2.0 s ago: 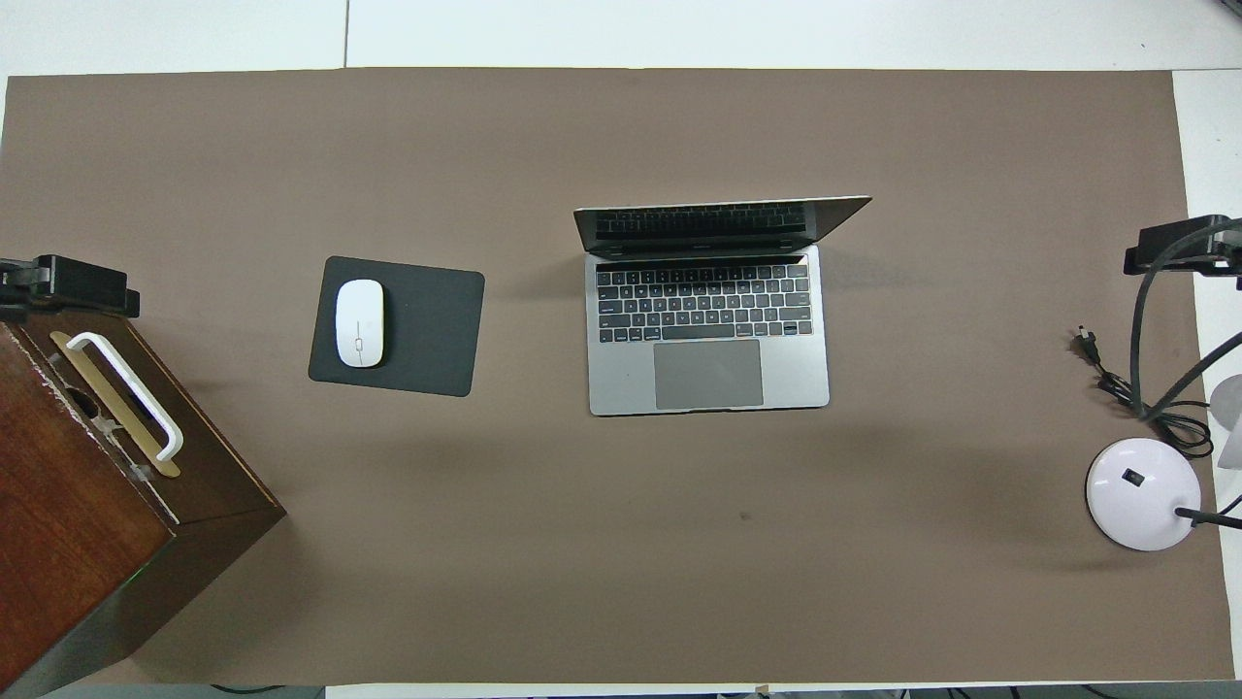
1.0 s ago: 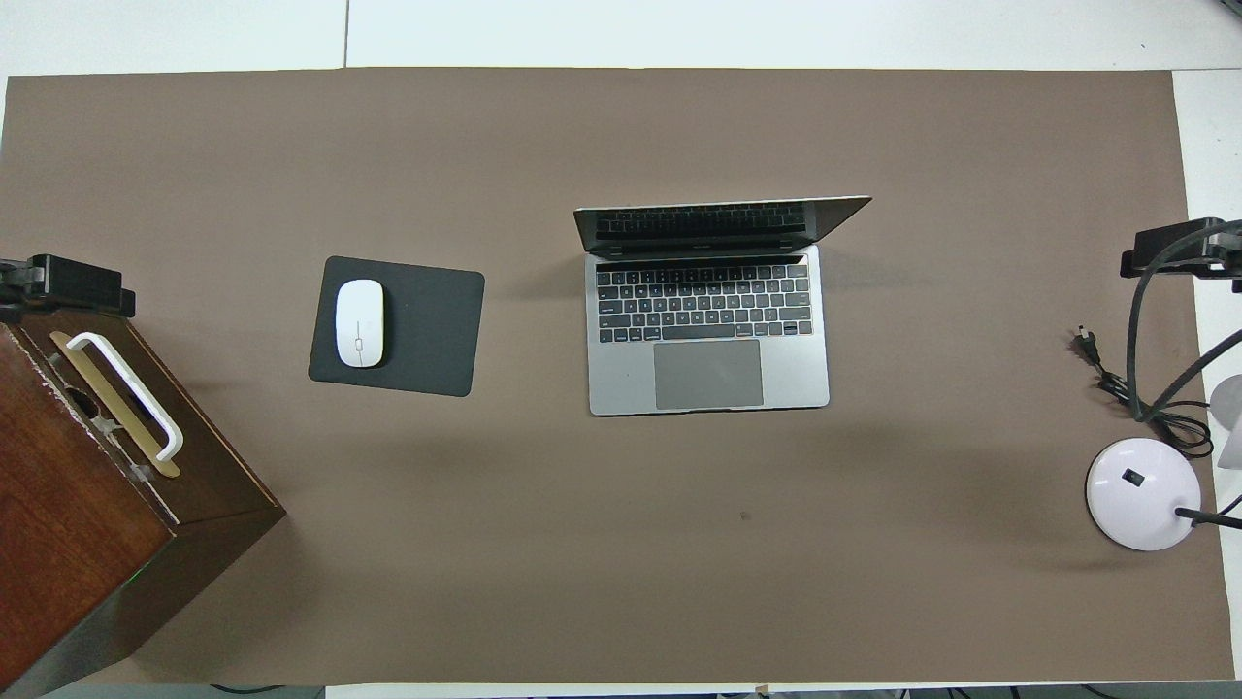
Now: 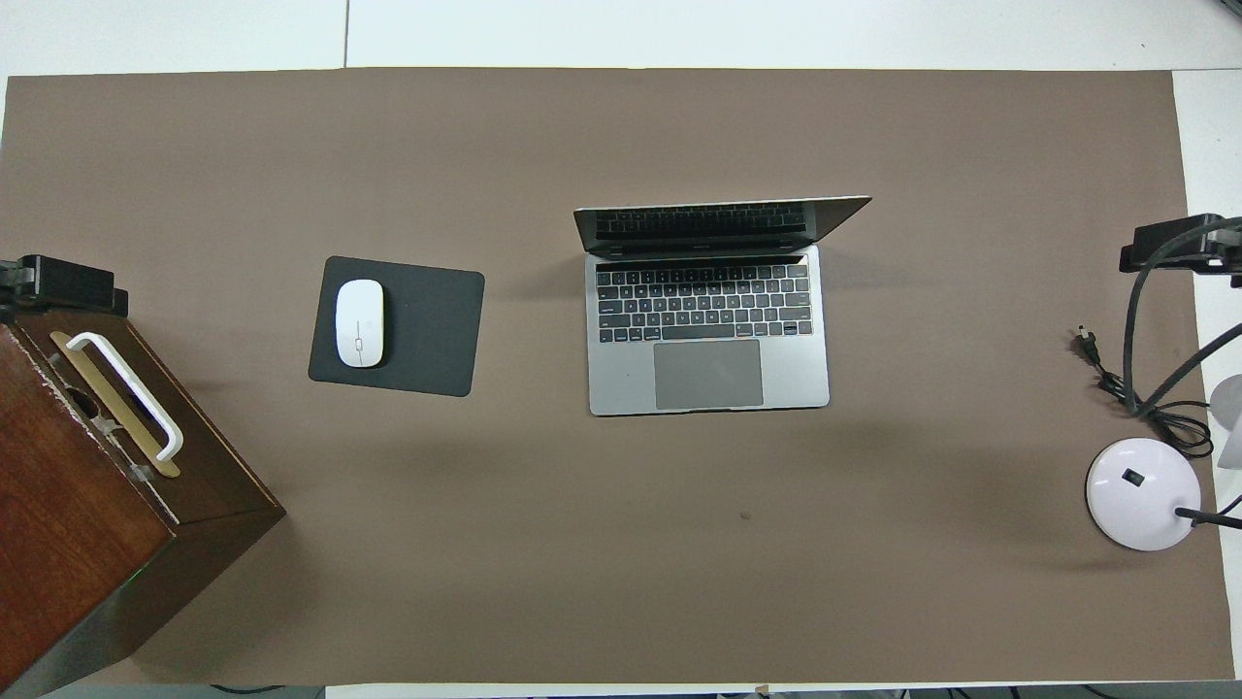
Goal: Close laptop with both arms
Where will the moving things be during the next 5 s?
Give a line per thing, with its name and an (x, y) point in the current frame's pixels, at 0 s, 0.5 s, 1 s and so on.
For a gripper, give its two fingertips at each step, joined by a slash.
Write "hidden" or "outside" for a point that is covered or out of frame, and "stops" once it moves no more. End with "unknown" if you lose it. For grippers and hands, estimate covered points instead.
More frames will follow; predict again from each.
robot's left gripper: (113, 301)/(6, 309) (110, 302)/(11, 309) (85, 306)/(56, 308) (74, 307)/(73, 307) (99, 291)/(98, 291) (220, 317)/(219, 317) (336, 358)/(335, 358) (426, 371)/(426, 371) (504, 379)/(503, 379) (557, 385)/(556, 385) (583, 386)/(583, 386)
robot's right gripper: (1235, 272)/(1130, 258) outside/(1136, 227) (1214, 190)/(1133, 183) (1169, 176)/(1156, 175) (1163, 173)/(1162, 173) (1129, 157)/(1129, 157) (1029, 153)/(1028, 152) (924, 147)/(924, 147) (826, 157)/(825, 157) (761, 154)/(761, 154) (710, 166)/(709, 166)

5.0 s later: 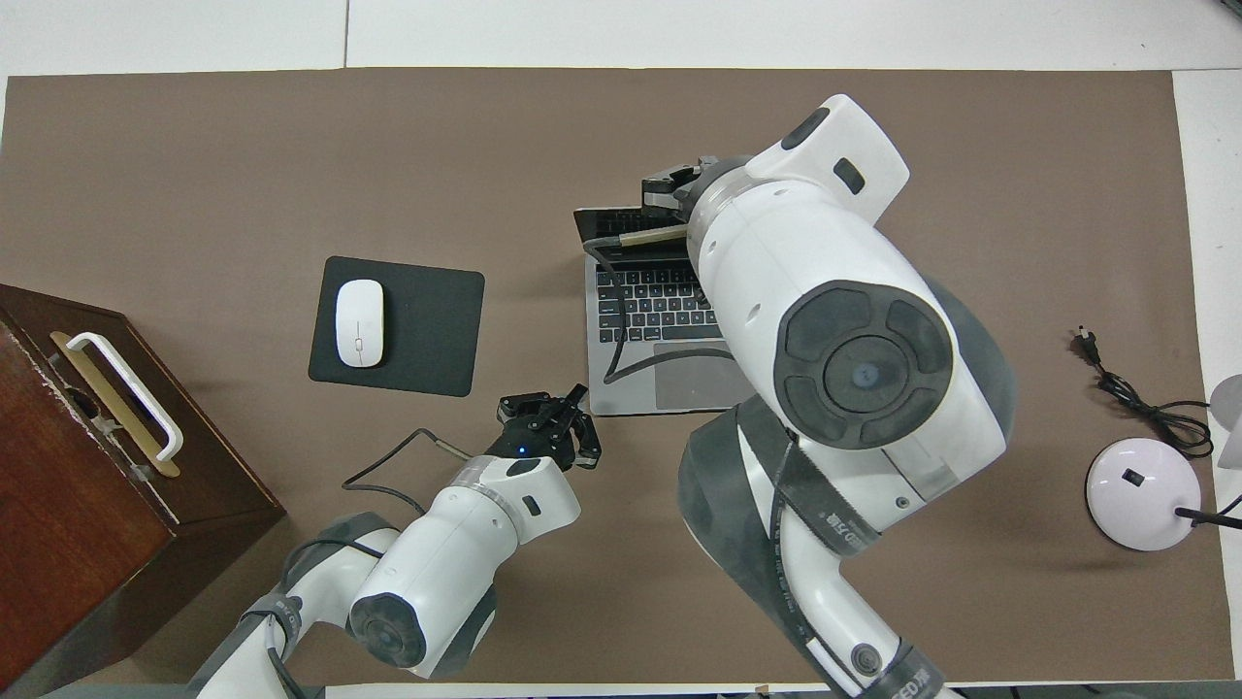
robot's left gripper: (582, 387)/(582, 386) (596, 374)/(596, 373) (595, 374)/(594, 374) (598, 375)/(598, 375) (602, 380)/(601, 379) stops
robot's right gripper: (709, 166)/(708, 166) (749, 136)/(748, 136) (746, 133)/(745, 133) (739, 143)/(738, 143) (737, 150)/(736, 150) (730, 155)/(729, 156) (730, 159)/(729, 159) (736, 161)/(736, 161) (728, 182)/(727, 182) (720, 219)/(719, 219) (720, 251)/(719, 251)

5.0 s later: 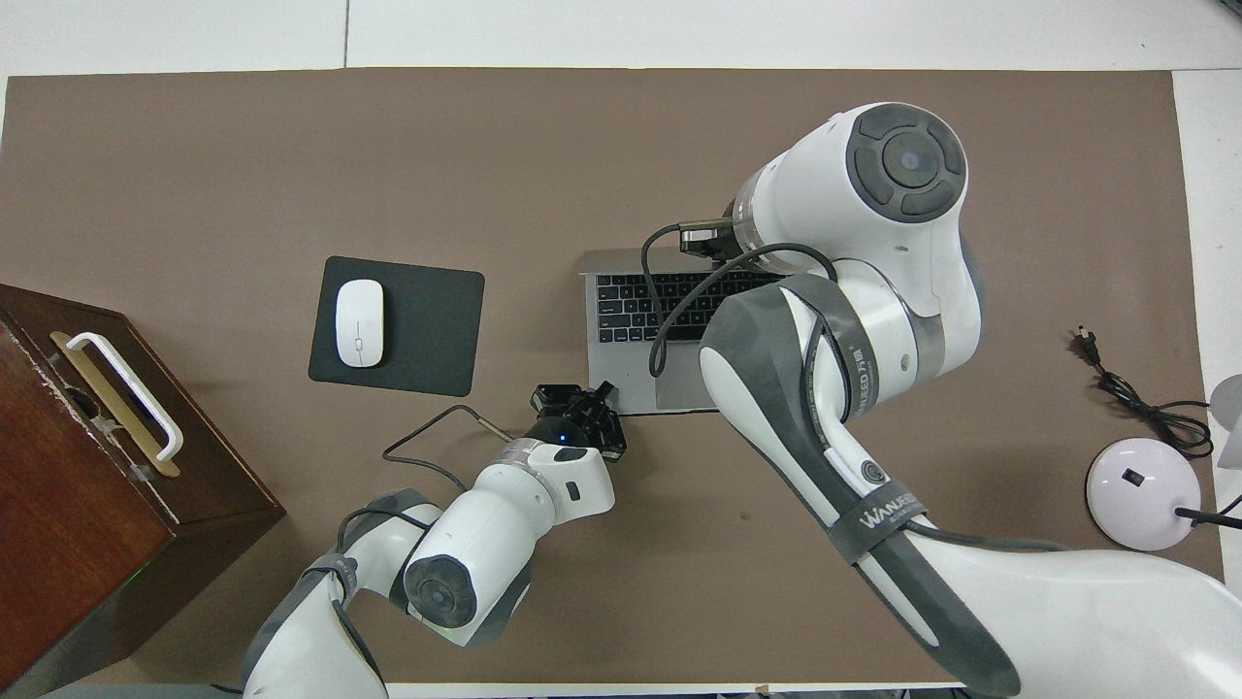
robot's right gripper: (720, 249)/(719, 249) (725, 282)/(724, 282) (726, 295)/(726, 295) (727, 304)/(726, 304) (725, 303)/(724, 303) (721, 301)/(720, 301) (713, 299)/(712, 299) stops

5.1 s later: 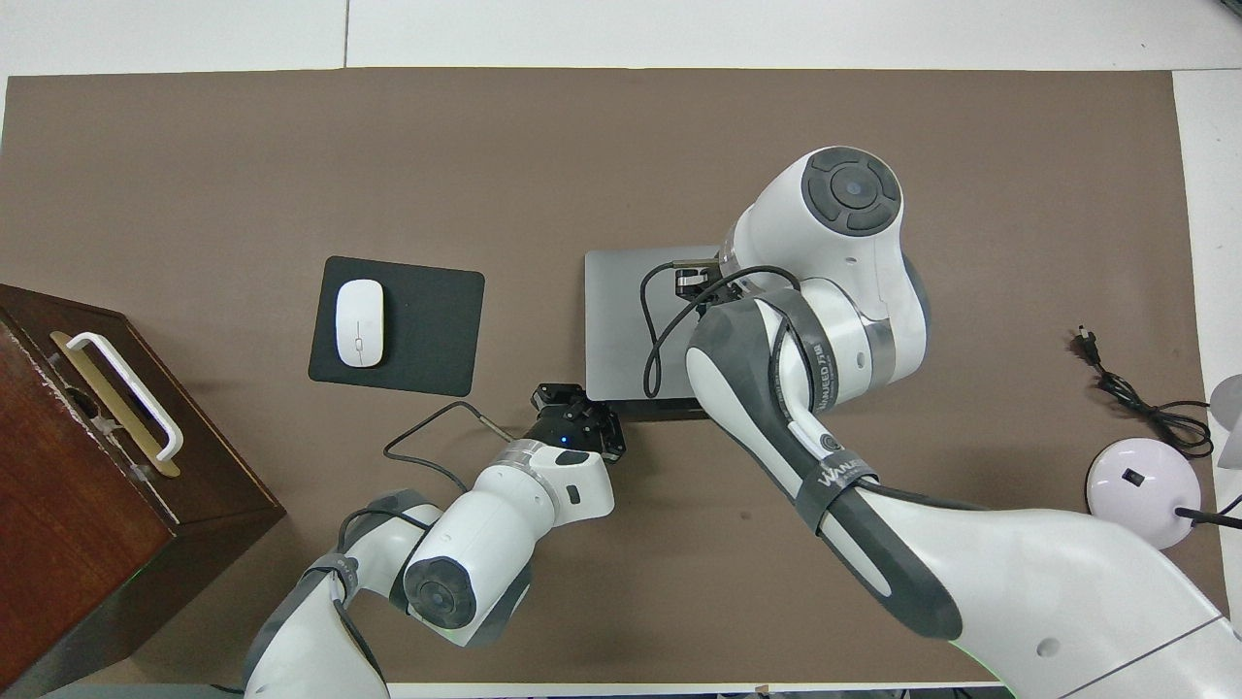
robot's left gripper: (608, 384)/(608, 383) (601, 378)/(600, 378) (575, 373)/(575, 373) (552, 375)/(552, 375) (501, 385)/(500, 385) (373, 374)/(372, 373) (234, 368)/(233, 368) (169, 371)/(111, 361) (102, 351)/outside (95, 330)/outside (120, 310)/(20, 304)
robot's right gripper: (713, 300)/(713, 300) (784, 273)/(783, 273) (925, 237)/(924, 237) (1053, 233)/(1031, 233) (1231, 236)/(1129, 237) outside/(1139, 267) outside/(1139, 270) outside/(1141, 270) outside/(1136, 273) (1232, 287)/(1123, 286) (1229, 295)/(1122, 294)

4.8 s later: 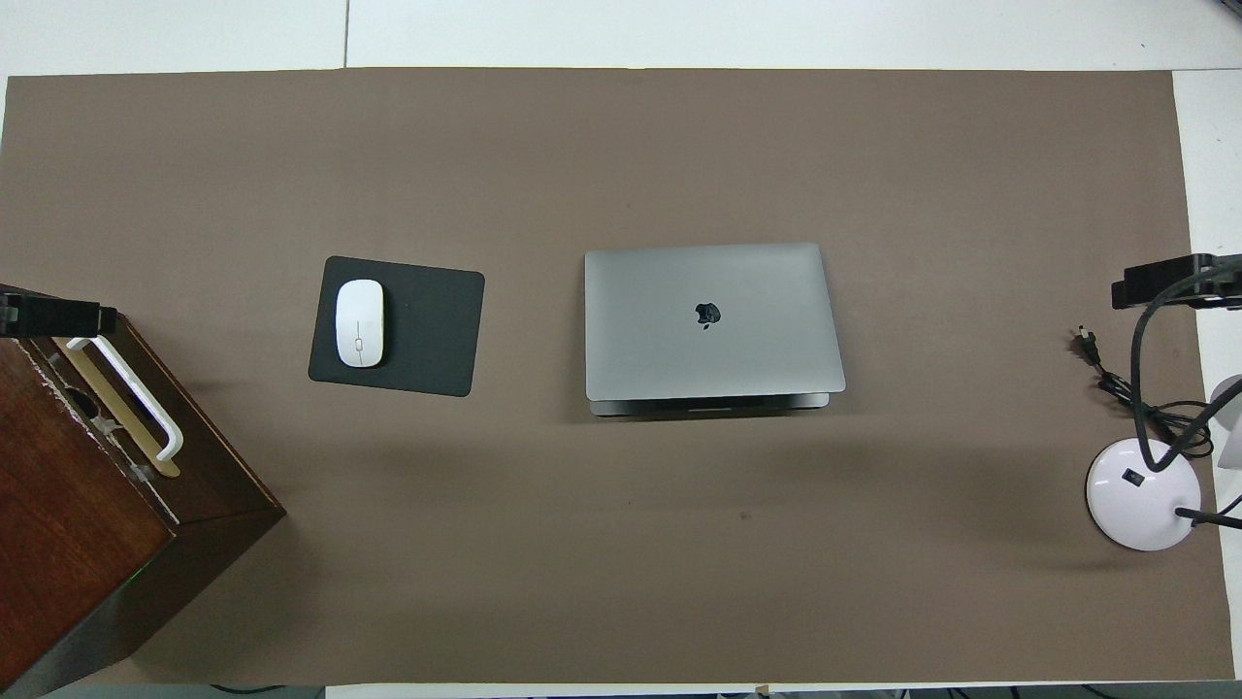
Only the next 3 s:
robot's left gripper: (101, 317)/outside (144, 306)/(45, 303) (143, 303)/(42, 305) (122, 301)/(16, 303) stops

